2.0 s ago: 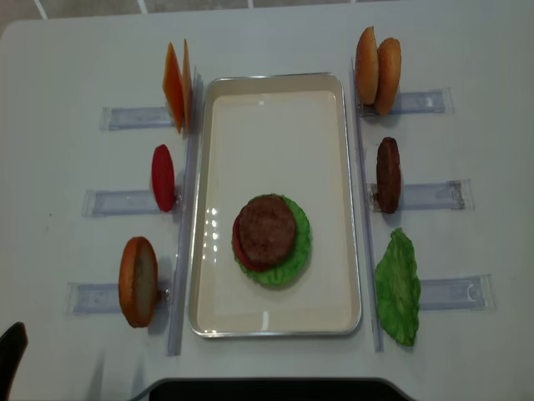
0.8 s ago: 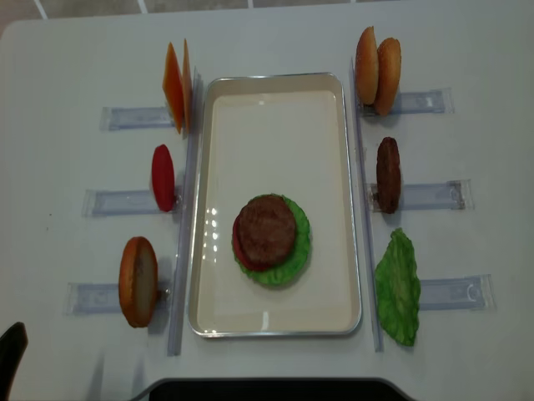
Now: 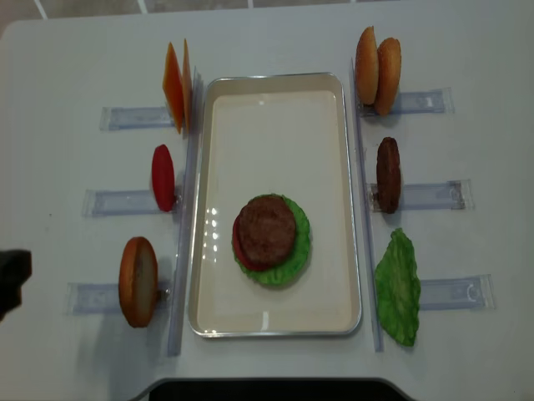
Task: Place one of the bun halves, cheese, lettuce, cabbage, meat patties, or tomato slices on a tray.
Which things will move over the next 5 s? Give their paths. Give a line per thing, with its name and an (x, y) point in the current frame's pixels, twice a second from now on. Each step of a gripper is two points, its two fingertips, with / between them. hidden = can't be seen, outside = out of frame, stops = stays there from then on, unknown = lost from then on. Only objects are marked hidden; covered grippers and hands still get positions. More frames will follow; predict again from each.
black robot gripper: (0, 272)/(29, 257) (44, 142)/(68, 140) (69, 97)/(97, 95) (93, 52)/(125, 51) (122, 40)/(154, 40) (170, 47)/(202, 50) (175, 56)/(208, 61) (175, 71)/(206, 78) (175, 75)/(206, 84) (179, 85)/(203, 92) (185, 85)/(192, 88)

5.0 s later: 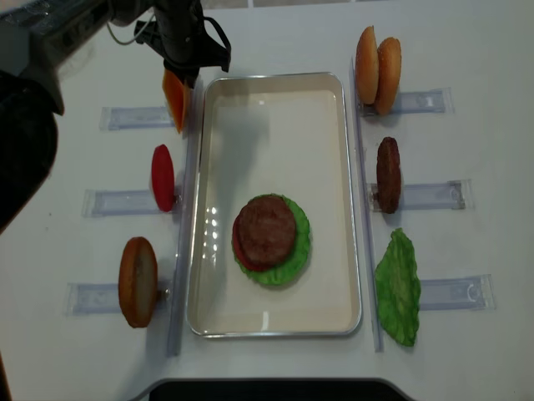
orange cheese slice: (186, 87) (191, 69) (186, 68) (171, 90) (154, 146) (195, 156) (269, 127) (275, 177) (246, 211) (256, 217) (259, 222)
black robot gripper: (185, 85)/(191, 88) (189, 66)/(195, 69) (184, 61)/(189, 63) (168, 81)/(173, 82) (150, 139)/(156, 141) (189, 153)/(195, 153) (261, 126)/(266, 122) (266, 175)/(271, 170) (237, 211)/(242, 206) (247, 215)/(251, 211) (250, 219)/(255, 216)

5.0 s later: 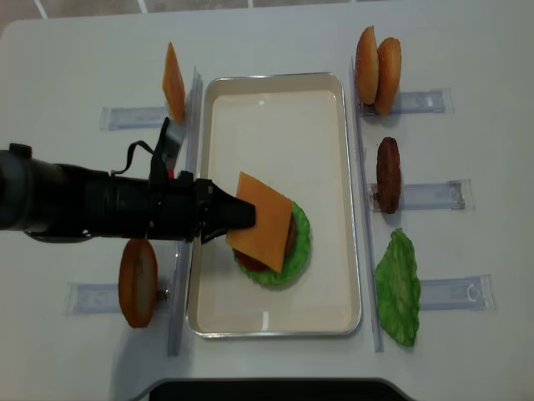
orange cheese slice: (259, 222) (257, 227) (255, 223) (251, 232) stops
black robot gripper: (250, 219)/(255, 216) (239, 228)/(258, 212) (235, 221)/(260, 199) (227, 232)/(253, 210) (221, 221)/(254, 204) (220, 222)/(268, 216) (218, 221)/(253, 218) (206, 230)/(235, 227) (197, 168)/(226, 172) (118, 110)/(151, 114) (29, 77)/(68, 79)

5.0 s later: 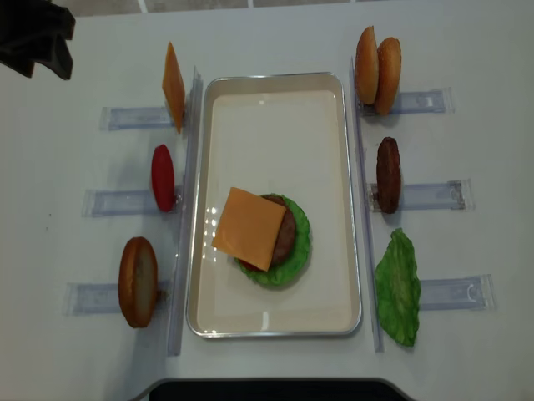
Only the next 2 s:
black robot gripper: (29, 77)/(68, 79) (0, 165)/(24, 165) outside (0, 343)/(5, 335) (0, 331)/(9, 325)

